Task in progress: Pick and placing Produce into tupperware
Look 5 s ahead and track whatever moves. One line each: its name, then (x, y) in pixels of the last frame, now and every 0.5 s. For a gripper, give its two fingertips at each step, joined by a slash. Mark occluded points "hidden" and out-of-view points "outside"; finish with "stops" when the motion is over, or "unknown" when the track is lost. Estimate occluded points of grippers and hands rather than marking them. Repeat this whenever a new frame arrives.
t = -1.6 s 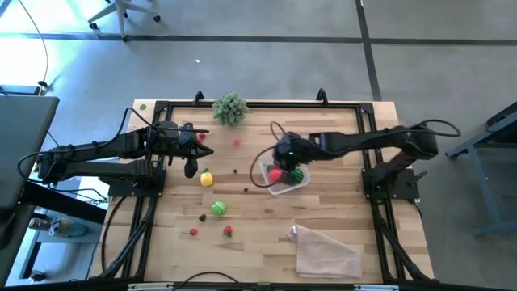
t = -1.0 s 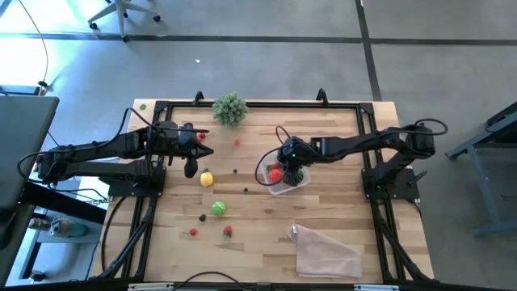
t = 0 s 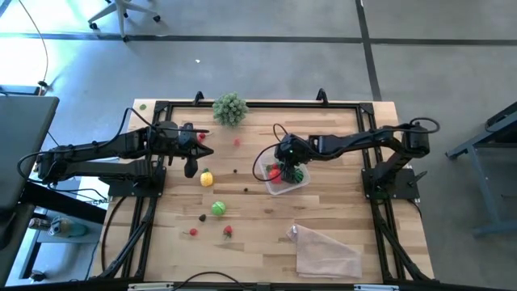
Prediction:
clear plastic container: (284, 171) (284, 171) (284, 171) (284, 171) (284, 171) (284, 171) (284, 171) (284, 171) (281, 170) (275, 168) (272, 167)
robot's right gripper: (275, 167)/(277, 159) (274, 162)/(275, 154) (292, 164)/(293, 158) (279, 170)/(279, 165) (270, 165)/(271, 160) (266, 159)/(267, 154) (265, 168)/(265, 163) (264, 163)/(264, 163) (260, 161)/(260, 161) (250, 161)/(250, 161) (255, 160)/(255, 160)

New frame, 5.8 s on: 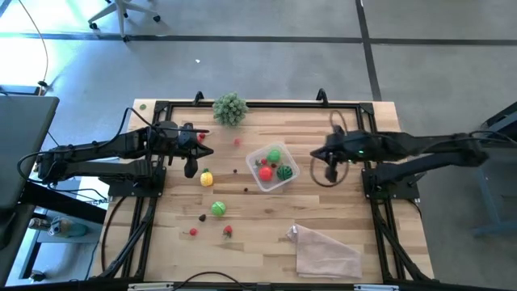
robot's left gripper: (214, 152)/(214, 152) (214, 152)/(214, 152) (214, 152)/(214, 152) (214, 152)/(214, 152) (215, 151)/(215, 151) (220, 143)/(220, 143) (221, 125)/(221, 125) (227, 133)/(227, 133) (234, 134)/(234, 134) (235, 136)/(235, 136) (236, 139)/(236, 139)

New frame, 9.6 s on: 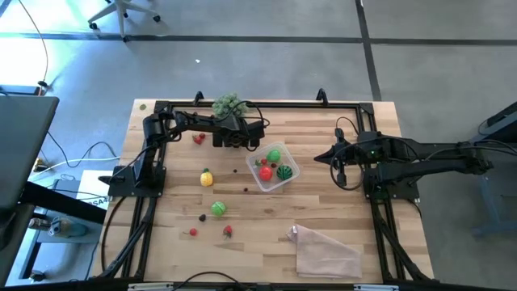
robot's left gripper: (233, 142)/(239, 142) (233, 142)/(239, 142) (233, 142)/(238, 142) (234, 142)/(239, 144) (234, 147)/(239, 148) (239, 143)/(244, 144) (260, 152)/(265, 153) (263, 157)/(267, 159) (259, 164)/(263, 167) stops

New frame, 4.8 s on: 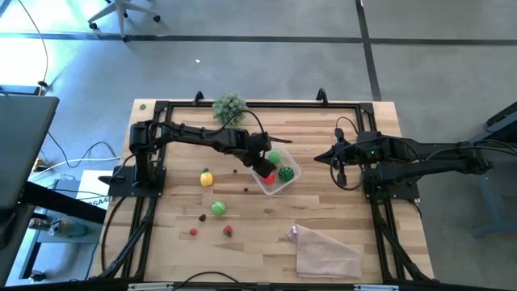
robot's left gripper: (258, 164)/(263, 167) (258, 164)/(262, 167) (255, 163)/(262, 168) (259, 167)/(264, 171) (248, 156)/(252, 162) (216, 143)/(219, 150) (226, 173)/(227, 180) (229, 172)/(228, 179) (227, 165)/(228, 171) (233, 167)/(233, 173) (233, 169)/(233, 175)

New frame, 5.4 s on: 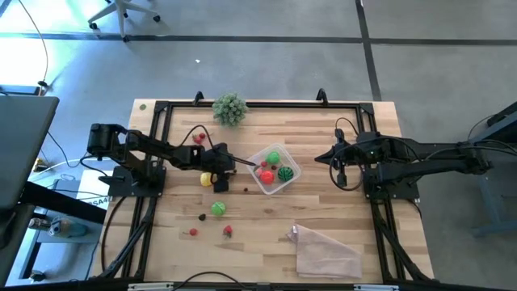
dark toy blueberry: (235, 171) (235, 171) (235, 171) (235, 171) (235, 171) (235, 171) (236, 171) (244, 169) (256, 164) (266, 164) (269, 167)
robot's left gripper: (235, 168)/(235, 175) (235, 168)/(236, 174) (236, 169)/(237, 175) (235, 170)/(236, 176) (233, 170)/(234, 176) (234, 171)/(234, 174) (235, 172)/(236, 174) (239, 172)/(239, 174) (257, 161)/(257, 163) (269, 165)/(269, 168) (264, 167)/(265, 169)

